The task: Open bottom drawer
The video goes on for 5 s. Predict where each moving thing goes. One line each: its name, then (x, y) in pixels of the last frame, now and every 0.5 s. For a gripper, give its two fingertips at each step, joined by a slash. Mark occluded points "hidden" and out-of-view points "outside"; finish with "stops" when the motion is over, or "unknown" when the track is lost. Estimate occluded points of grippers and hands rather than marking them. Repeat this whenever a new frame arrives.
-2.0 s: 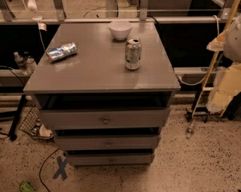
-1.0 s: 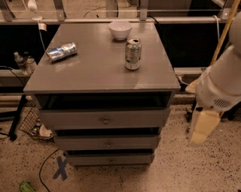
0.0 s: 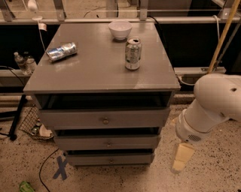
robot gripper: (170, 123)/(174, 172) (161, 136)/(162, 183) (150, 147)/(150, 189) (141, 156)/(141, 190) (138, 160)/(138, 190) (137, 166)/(136, 190) (137, 167)/(136, 190) (137, 166)/(136, 190) (137, 163)/(135, 190) (137, 159)/(133, 190) (137, 158)/(133, 190)

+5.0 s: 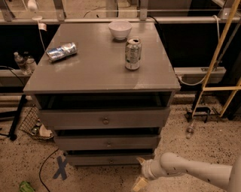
robot gripper: (137, 158)/(133, 190) (134, 155)/(131, 187) (132, 152)/(131, 184) (130, 151)/(130, 183) (128, 150)/(128, 181) (126, 150)/(126, 180) (125, 150)/(126, 180) (130, 151)/(131, 182) (133, 152)/(137, 185) (137, 153)/(141, 186) (140, 154)/(144, 188)

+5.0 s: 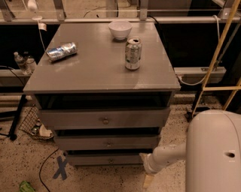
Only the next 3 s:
robot gripper: (140, 154)/(144, 188) (146, 150)/(149, 186) (155, 145)/(157, 183) (163, 140)/(163, 179) (169, 136)/(169, 175) (175, 131)/(174, 170) (182, 119)/(185, 160)

